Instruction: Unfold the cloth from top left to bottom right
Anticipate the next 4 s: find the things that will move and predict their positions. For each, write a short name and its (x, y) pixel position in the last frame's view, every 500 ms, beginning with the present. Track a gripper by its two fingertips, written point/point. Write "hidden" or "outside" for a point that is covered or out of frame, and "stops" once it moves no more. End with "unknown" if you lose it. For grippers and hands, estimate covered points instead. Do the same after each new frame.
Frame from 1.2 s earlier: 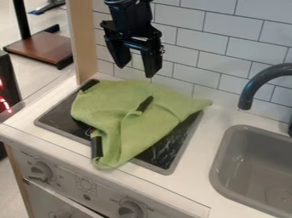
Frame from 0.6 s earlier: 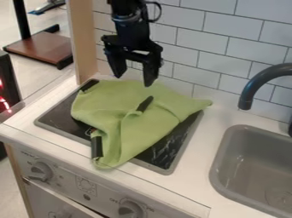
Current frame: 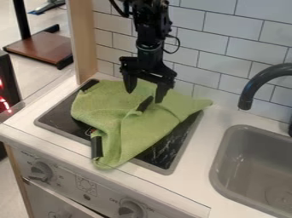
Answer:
green cloth: (133, 116) (133, 116) (132, 116) (130, 115) (130, 115) (131, 116) (134, 119) (138, 122) (140, 123)
black robot gripper: (130, 93)/(158, 103) (128, 101)/(156, 111) (132, 105)/(155, 115) (137, 109)/(150, 115) (144, 107)/(151, 111) (148, 100)/(155, 104) (157, 121)/(164, 125) (173, 143)/(181, 147) (186, 158)/(193, 162)

